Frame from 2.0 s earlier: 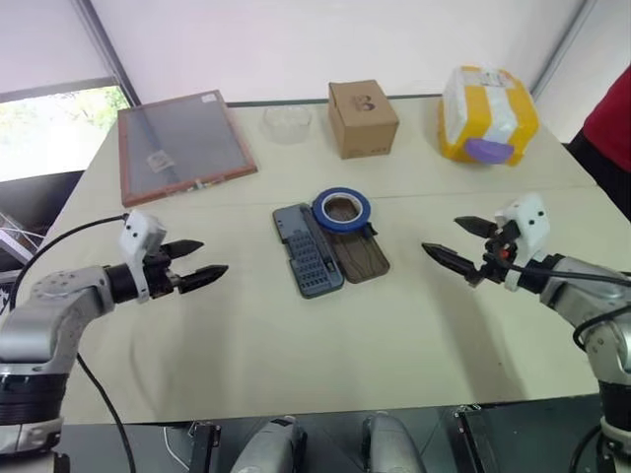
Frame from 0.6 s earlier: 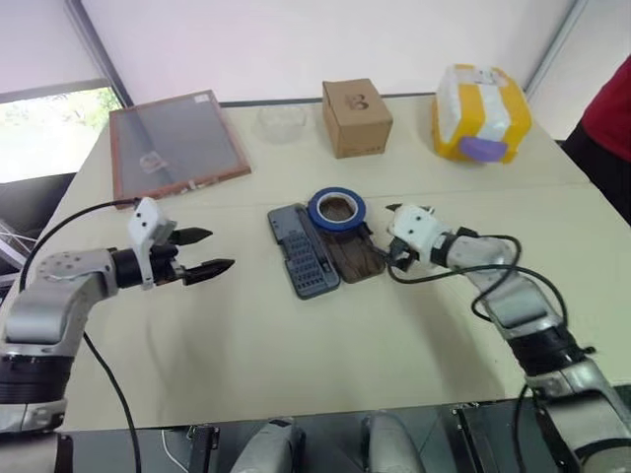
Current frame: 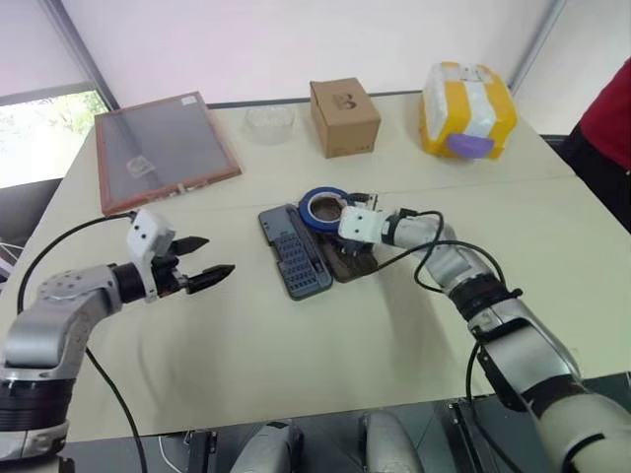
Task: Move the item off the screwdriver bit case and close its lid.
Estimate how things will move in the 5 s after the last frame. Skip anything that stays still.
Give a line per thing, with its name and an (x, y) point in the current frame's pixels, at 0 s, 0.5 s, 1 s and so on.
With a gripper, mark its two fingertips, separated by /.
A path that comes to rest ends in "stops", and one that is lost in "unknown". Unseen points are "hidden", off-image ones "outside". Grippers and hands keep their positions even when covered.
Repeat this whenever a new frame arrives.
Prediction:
blue tape roll: (326, 209) (327, 207) (409, 181) (498, 235) (504, 241) (507, 241) (504, 240) (506, 241) (504, 240) (496, 237) (496, 237)
screwdriver bit case with hinged lid: (317, 246) (317, 246) (320, 246) (318, 246) (323, 246) (323, 245) (322, 245) (331, 256) (345, 280) (348, 304) (344, 292)
left gripper: (210, 240)/(236, 266) (211, 238)/(239, 263) (247, 241)/(268, 274) (269, 240)/(287, 273) (258, 243)/(277, 274) (248, 243)/(268, 273) (246, 244)/(265, 275) (253, 250)/(270, 283) (267, 261)/(277, 299) (275, 263)/(282, 304) (277, 261)/(284, 303)
right gripper: (335, 197)/(320, 232) (323, 216)/(321, 222) (406, 188)/(405, 195) (499, 223)/(481, 251) (459, 194)/(430, 232) (401, 195)/(370, 225) (376, 218)/(358, 243) (375, 228)/(373, 246) (374, 240)/(376, 245) (361, 255)/(362, 260) (356, 243)/(357, 248)

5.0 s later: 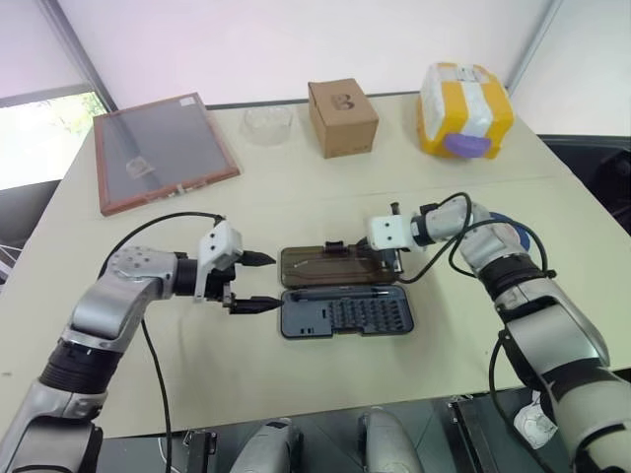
blue tape roll: (496, 237) (502, 240) (509, 242) (512, 244) (512, 245) (508, 245) (501, 246) (504, 246) stops
left gripper: (277, 261)/(284, 303) (291, 276)/(296, 304) (308, 295)/(311, 307) (310, 309)/(310, 313) (311, 315)/(311, 318) (314, 313)/(314, 316) (313, 313)/(313, 316) (314, 312)/(314, 315) (319, 268)/(320, 272) (310, 243)/(311, 246) (299, 243)/(300, 246)
right gripper: (356, 243)/(357, 248) (368, 240)/(363, 258) (384, 236)/(372, 269) (383, 230)/(365, 265) (369, 228)/(354, 252) (368, 239)/(356, 250) (362, 247)/(361, 252) (367, 236)/(368, 239) stops

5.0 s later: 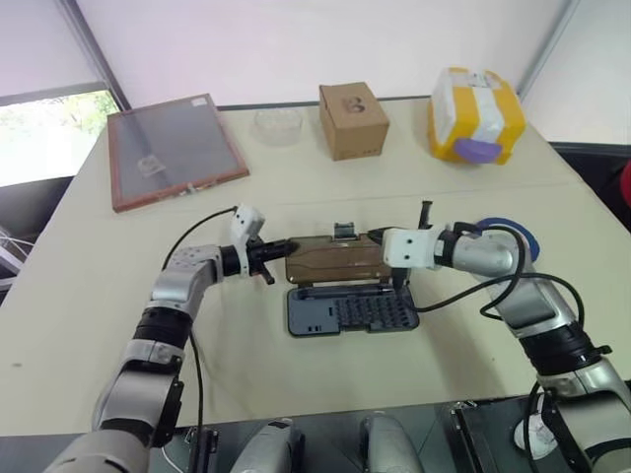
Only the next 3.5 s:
blue tape roll: (506, 243) (511, 244) (517, 249) (521, 250) (523, 250) (517, 248) (509, 248) (516, 253)
screwdriver bit case with hinged lid: (350, 285) (354, 289) (361, 308) (364, 309) (366, 310) (363, 311) stops
left gripper: (299, 243)/(300, 246) (308, 251)/(309, 254) (316, 290)/(316, 293) (346, 248)/(346, 251) (355, 281)/(352, 284) (355, 289)/(352, 292) (355, 286)/(352, 289) (361, 283)/(358, 286)
right gripper: (367, 233)/(368, 236) (400, 216)/(386, 259) (405, 273)/(391, 308) (349, 353)/(349, 358) (354, 343)/(355, 347) (351, 334)/(352, 338) (349, 333)/(350, 337) (351, 324)/(352, 329)

